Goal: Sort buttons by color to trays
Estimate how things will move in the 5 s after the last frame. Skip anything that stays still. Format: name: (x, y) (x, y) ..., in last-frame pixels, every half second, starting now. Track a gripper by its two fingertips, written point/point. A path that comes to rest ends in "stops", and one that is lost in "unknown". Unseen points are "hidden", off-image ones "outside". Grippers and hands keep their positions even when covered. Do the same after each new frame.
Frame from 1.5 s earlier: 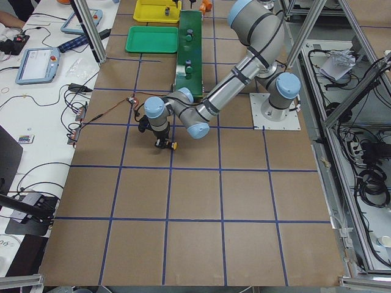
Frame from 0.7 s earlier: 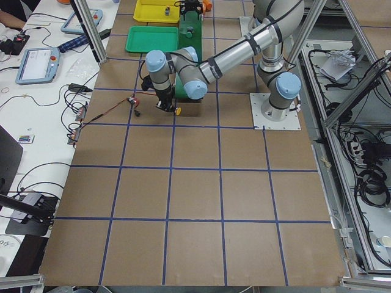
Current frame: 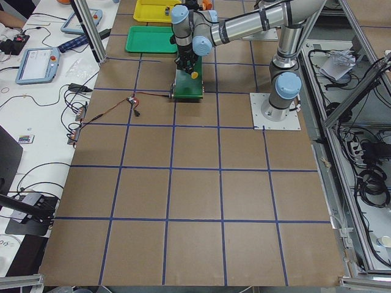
yellow push button: (192, 73) (190, 75) (188, 77) (188, 77) (188, 75) (188, 72) (188, 70) (188, 67) (188, 65) (188, 62) (188, 60)
robot's left gripper: (187, 73)/(192, 70) (185, 74)/(190, 74) (184, 78)/(191, 78) (173, 71)/(189, 71) (166, 62)/(183, 58) (178, 55)/(189, 45) (187, 49)/(191, 38) (194, 44)/(197, 32) (191, 44)/(193, 32) stops
robot's right gripper: (198, 24)/(185, 24) (198, 26)/(185, 26) (194, 27)/(187, 27) (183, 22)/(177, 22) (168, 26)/(163, 25) (172, 29)/(160, 28) (178, 18)/(165, 18) (192, 19)/(179, 19) (196, 21)/(184, 22) stops

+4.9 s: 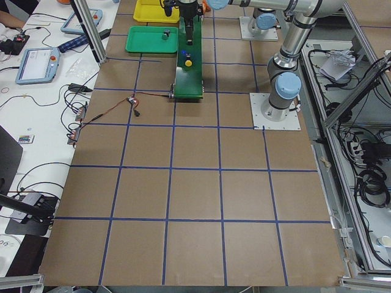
yellow push button: (188, 60) (188, 58) (188, 56) (188, 54) (188, 52) (189, 49) (189, 47) (189, 45) (189, 43) hidden hidden
green push button: hidden hidden hidden hidden hidden hidden (174, 25) (173, 30) (172, 36) stops
robot's right gripper: (198, 23)/(185, 23) (198, 24)/(185, 24) (197, 26)/(185, 26) (197, 28)/(184, 27) (197, 29)/(185, 29) (193, 30)/(188, 30) (183, 25)/(178, 25) (169, 28)/(164, 27) (171, 30)/(163, 29) (183, 21)/(170, 21) (198, 24)/(185, 25)

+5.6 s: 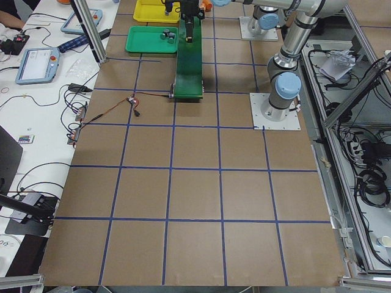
robot's right gripper: (199, 26)/(186, 26) (198, 27)/(186, 27) (198, 29)/(185, 29) (195, 30)/(187, 30) (188, 26)/(184, 26) (174, 11)/(170, 10) (167, 9)/(163, 8) (168, 8)/(160, 6) outside outside outside

